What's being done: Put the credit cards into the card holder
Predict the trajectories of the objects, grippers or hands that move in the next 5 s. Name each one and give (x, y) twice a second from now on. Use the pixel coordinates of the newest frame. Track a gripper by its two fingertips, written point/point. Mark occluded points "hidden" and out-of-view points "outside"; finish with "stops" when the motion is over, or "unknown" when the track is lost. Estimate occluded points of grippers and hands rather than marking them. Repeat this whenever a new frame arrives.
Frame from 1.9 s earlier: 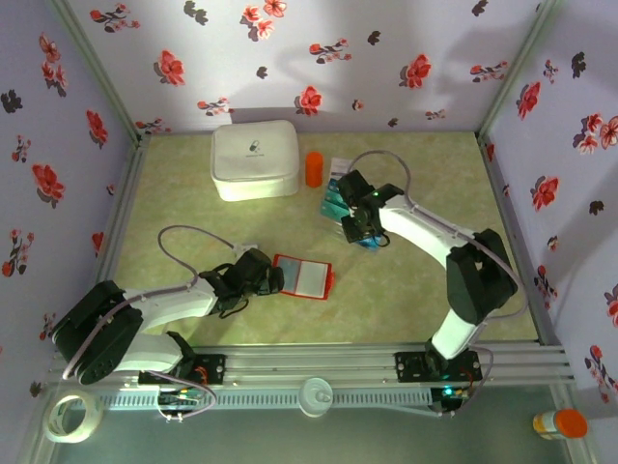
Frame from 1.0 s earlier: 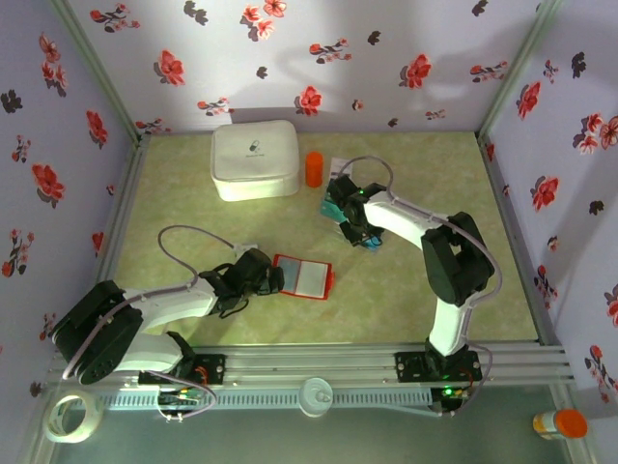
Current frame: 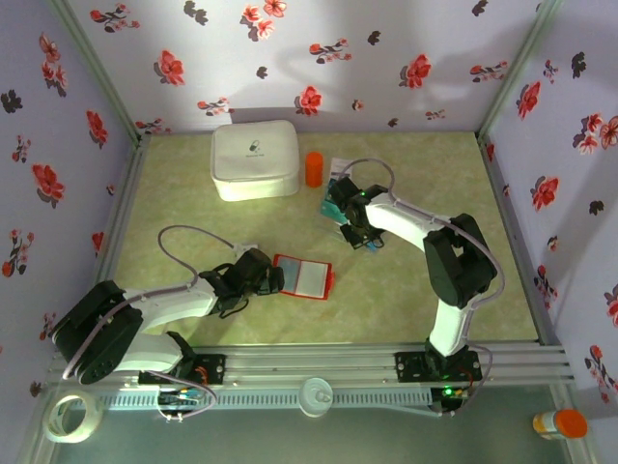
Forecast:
blue credit card: hidden hidden (338, 222) (328, 237) (314, 255) (309, 264) (309, 265) (309, 266) (309, 267) stops
blue credit card: (363, 238) hidden hidden hidden (380, 230) stops
clear stand with cards: (351, 215) (362, 212) (373, 210) (379, 209) stops
robot's right gripper: (363, 239)/(367, 237) (366, 237)/(366, 237) (357, 226)/(357, 226) (329, 252)/(329, 252) (315, 262)/(315, 262) (313, 266)/(313, 266) (311, 267)/(311, 267) (314, 269)/(314, 269) (312, 269)/(312, 270) stops

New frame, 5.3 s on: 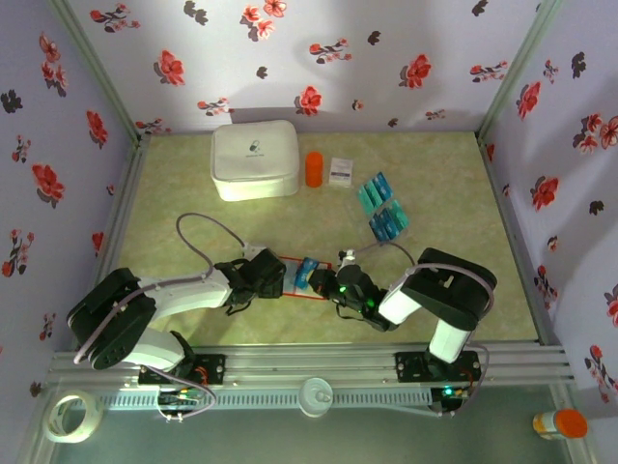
blue credit card: (307, 274) (306, 275) (305, 276) (303, 277) (302, 278) (300, 278) (300, 278) (300, 278) (295, 277) (289, 276) (287, 276)
robot's right gripper: (309, 275)/(310, 276) (309, 277)/(309, 277) (307, 278)/(307, 279) (306, 280)/(306, 280) (306, 282)/(306, 282) (303, 281)/(303, 282) (306, 275)/(317, 280) (313, 275)/(317, 276) (300, 275)/(304, 275) stops

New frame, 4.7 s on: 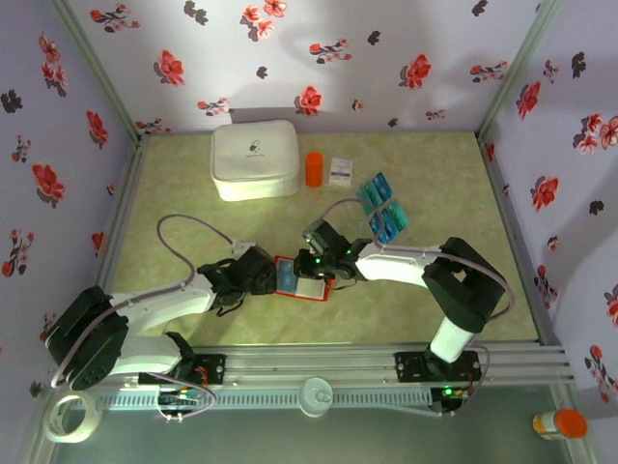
robot's left gripper: (236, 276)/(268, 275) (231, 279)/(263, 278) (231, 281)/(263, 280) (232, 281)/(263, 280) (231, 279)/(263, 278) (232, 265)/(266, 263) (258, 266)/(291, 270) (266, 270)/(299, 275) (266, 276)/(299, 281) (267, 275)/(300, 279) (272, 277)/(305, 281)
robot's right gripper: (297, 270)/(299, 270) (297, 277)/(298, 277) (296, 279)/(296, 279) (295, 279)/(296, 279) (297, 271)/(299, 271) (325, 259)/(327, 259) (323, 267)/(324, 267) (317, 267)/(318, 268) stops

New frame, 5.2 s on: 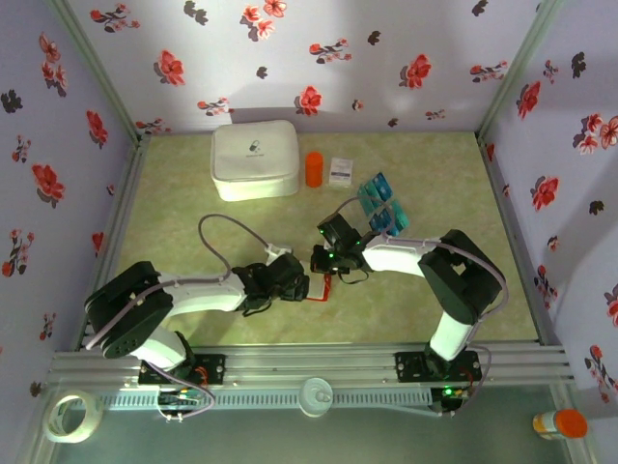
robot's left gripper: (272, 279)/(302, 283) (271, 279)/(299, 282) (271, 279)/(299, 282) (270, 279)/(299, 282) (253, 263)/(286, 264) (229, 263)/(263, 260) (228, 267)/(262, 264) (230, 272)/(264, 269) (236, 276)/(269, 274) (240, 280)/(273, 280) (241, 281)/(273, 280)
robot's right gripper: (314, 266)/(315, 267) (309, 263)/(322, 264) (307, 264)/(321, 266) (305, 264)/(317, 266) (288, 255)/(303, 258) (277, 266)/(293, 268) (276, 265)/(291, 268) (286, 263)/(290, 264) stops

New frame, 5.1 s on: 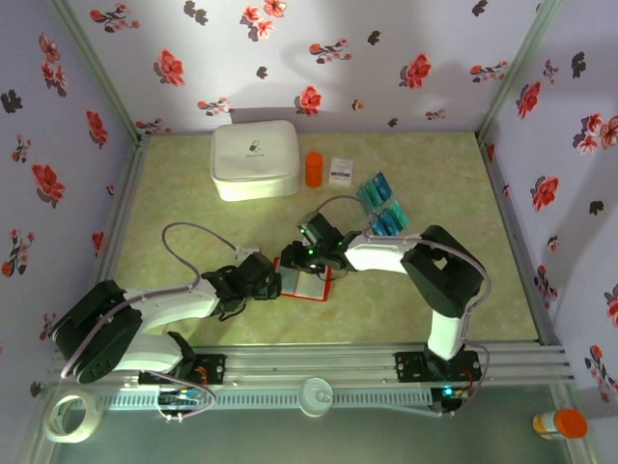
blue credit card: (380, 230) hidden (380, 230) (380, 230) (379, 230) (371, 227) (351, 219) (328, 237) (303, 262) stops
robot's right gripper: (284, 262)/(294, 264) (328, 231)/(342, 232) (366, 227)/(380, 224) (376, 228)/(387, 224) (377, 230)/(385, 228) (377, 228)/(377, 228) (361, 212)/(361, 212) (317, 261)/(318, 261) (304, 267)/(304, 267) stops

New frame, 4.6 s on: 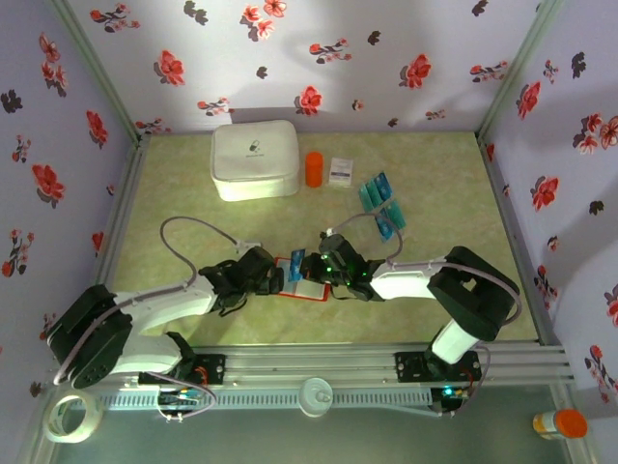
robot's right gripper: (302, 266)/(302, 266) (303, 265)/(303, 265) (315, 266)/(315, 267) (313, 263)/(313, 263) (311, 266)/(311, 266) (313, 269)/(313, 269) (311, 268)/(312, 268) (311, 268)/(311, 268) (309, 270)/(309, 270) stops

